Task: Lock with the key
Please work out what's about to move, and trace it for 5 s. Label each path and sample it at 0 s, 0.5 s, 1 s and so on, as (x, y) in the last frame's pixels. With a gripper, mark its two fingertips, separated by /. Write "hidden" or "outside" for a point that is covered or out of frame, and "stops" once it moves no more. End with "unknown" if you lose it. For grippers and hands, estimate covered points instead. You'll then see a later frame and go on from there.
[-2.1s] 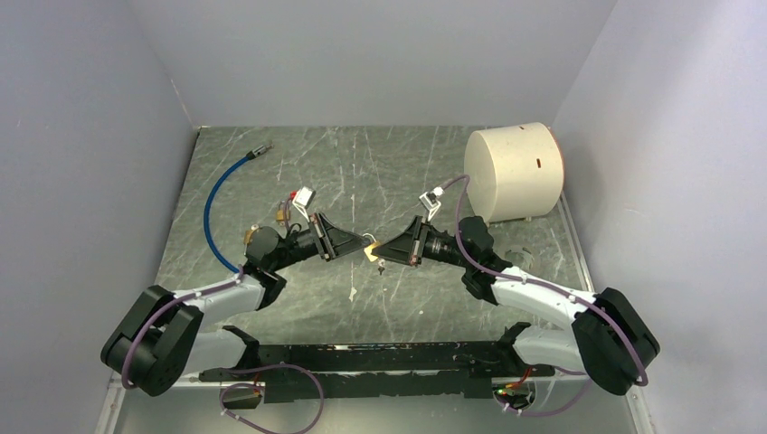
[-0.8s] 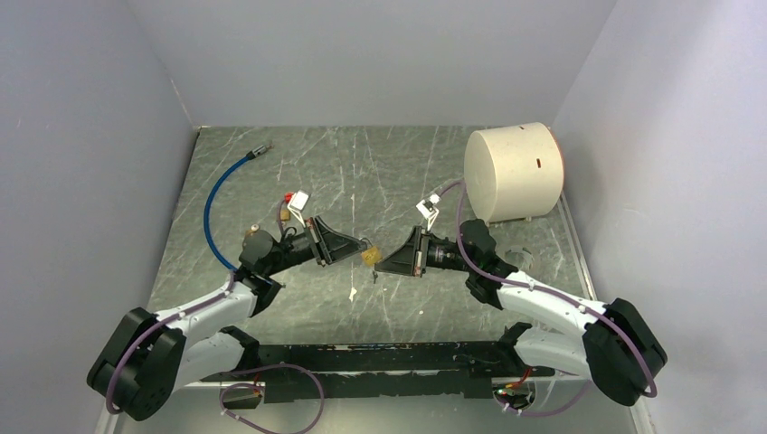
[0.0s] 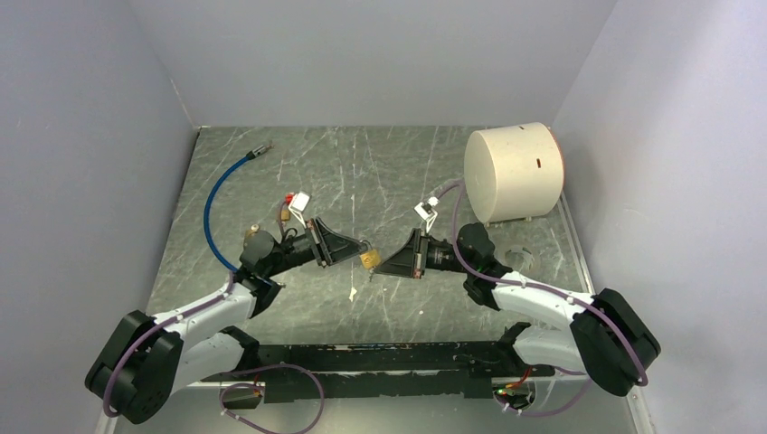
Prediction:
small brass padlock: (369, 255) (370, 258) (370, 255) (377, 257) (410, 270) (423, 276) (430, 279) (435, 281) (432, 276) stops
small silver key: (373, 275) (375, 277) (381, 282) (399, 279) (433, 275) (443, 279) (445, 286) (447, 291) (447, 290) (445, 286) (443, 283)
robot's left gripper: (365, 244)/(366, 244) (367, 247)/(367, 248) (363, 238)/(363, 238) (372, 242)/(372, 242) (406, 267)/(406, 267) (438, 281)/(438, 281) (437, 276)/(438, 276) (433, 274)/(441, 270) (427, 269)/(448, 262) stops
robot's right gripper: (374, 270)/(375, 270) (376, 274)/(376, 274) (380, 290)/(380, 290) (400, 272)/(400, 272) (438, 271)/(439, 271) (462, 272)/(462, 272) (456, 285)/(457, 286) (450, 286)/(450, 286) (448, 284)/(448, 285) (446, 278)/(446, 278) (445, 275)/(445, 275)

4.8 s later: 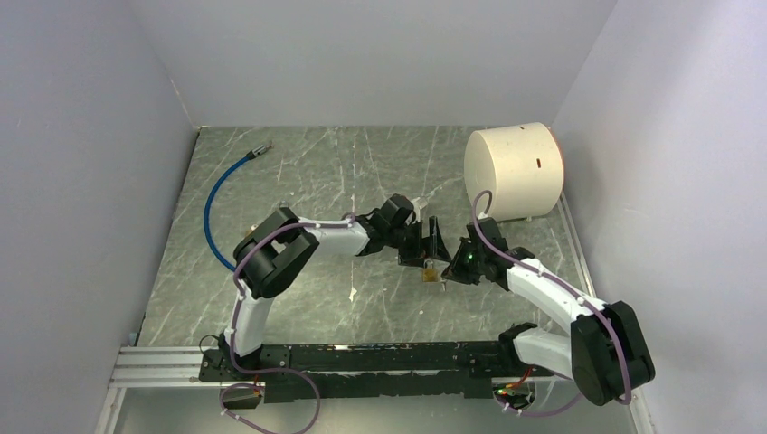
small brass padlock: hidden hidden (283, 213) (283, 213) hidden (283, 213) (283, 213) (283, 213) (287, 218) (319, 254) (357, 277)
robot's left gripper: (426, 265)/(450, 260) (422, 262)/(447, 258) (410, 248)/(436, 245) (363, 233)/(391, 229) (308, 234)/(336, 224) (265, 218)/(294, 206) (269, 213)/(294, 207) (276, 217)/(293, 212) (280, 218)/(292, 215) (317, 256)/(328, 255) (364, 279)/(372, 280)
robot's right gripper: (444, 275)/(445, 275) (444, 276)/(444, 276) (442, 278)/(442, 278) (436, 268)/(442, 271) (431, 257)/(449, 265) (421, 259)/(444, 272) (420, 261)/(442, 274) (421, 254)/(442, 270) (422, 248)/(439, 262) (414, 256)/(431, 269) (416, 256)/(436, 271)

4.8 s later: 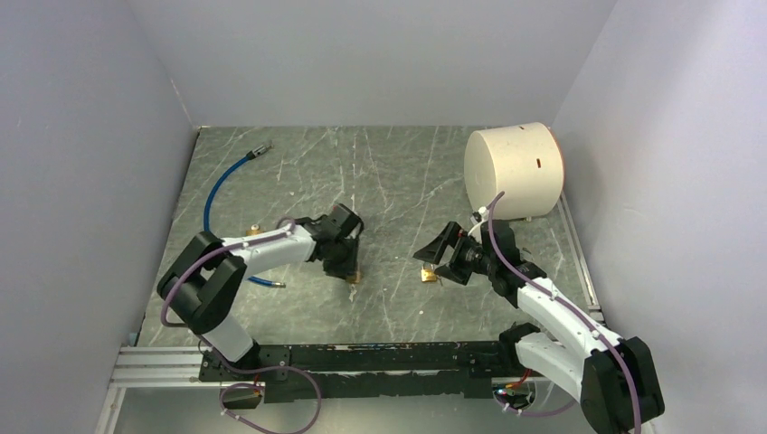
small brass padlock: (352, 276) (367, 279) (374, 279) (375, 278) (375, 279) (375, 280) (375, 281) (375, 281) (375, 281) hidden (358, 271)
robot's left gripper: (346, 276)/(355, 277) (366, 279)/(377, 280) (346, 264)/(372, 264) (270, 237)/(301, 227) (263, 246)/(292, 237) (255, 243)/(286, 234) (252, 245)/(283, 235) (252, 245)/(283, 236) (254, 245)/(285, 236) (256, 247)/(287, 238) (305, 244)/(321, 236)
robot's right gripper: (416, 255)/(435, 270) (417, 264)/(438, 280) (409, 263)/(433, 275) (374, 272)/(398, 276) (367, 280)/(386, 281) (370, 281)/(384, 282) (371, 282)/(383, 281) (370, 282)/(383, 280) (369, 282)/(384, 281) (369, 282)/(382, 280) (356, 277)/(368, 274)

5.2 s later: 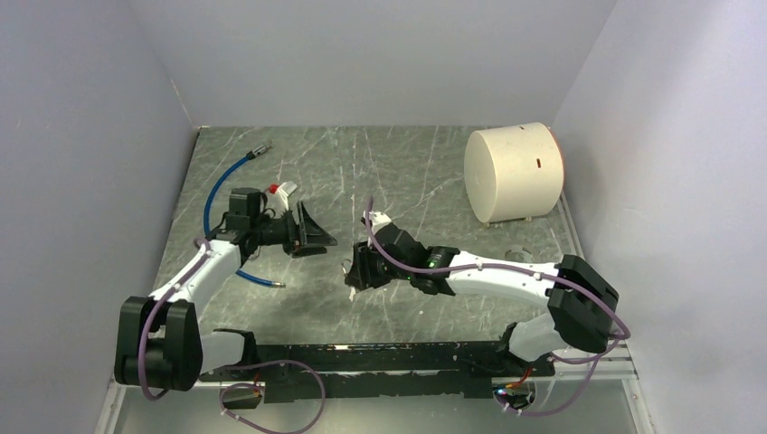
robot's left gripper: (326, 249)/(336, 242) (345, 274)/(351, 269) (351, 267)/(353, 266) (352, 266)/(352, 266) (350, 259)/(351, 259) (347, 256)/(347, 256) stops

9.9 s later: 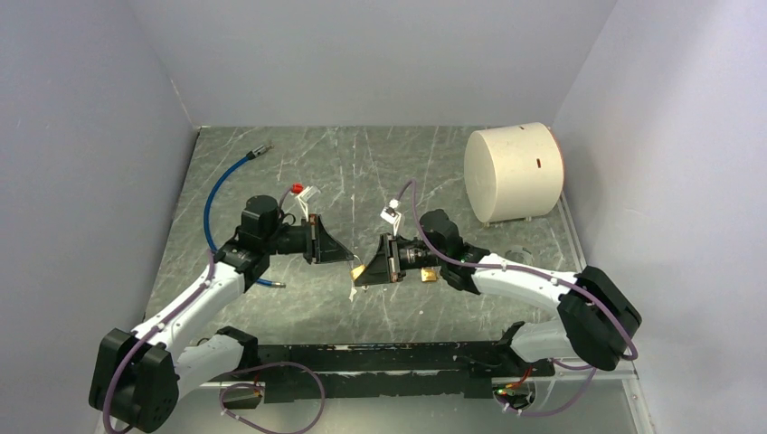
small brass padlock: (357, 270) (358, 273) (360, 271) (357, 271) (356, 279) (357, 283) (357, 287) (359, 291) (360, 290) (362, 283) (364, 275)
robot's left gripper: (353, 256)/(353, 256) (357, 258)/(357, 258) (358, 257)/(358, 257) (354, 259)/(354, 259) (353, 267)/(353, 267) (356, 272)/(356, 272) (355, 279)/(355, 279) (358, 284)/(358, 284) (360, 285)/(360, 285) (361, 280)/(361, 280) (364, 272)/(364, 272)
robot's right gripper: (355, 281)/(357, 281) (356, 284)/(357, 284) (357, 282)/(358, 282) (354, 282)/(355, 282) (354, 288)/(355, 288) (356, 292)/(357, 292) (357, 296)/(358, 296) (358, 301)/(360, 301) (361, 300)/(362, 301) (361, 295)/(362, 296) (364, 289)/(365, 289)

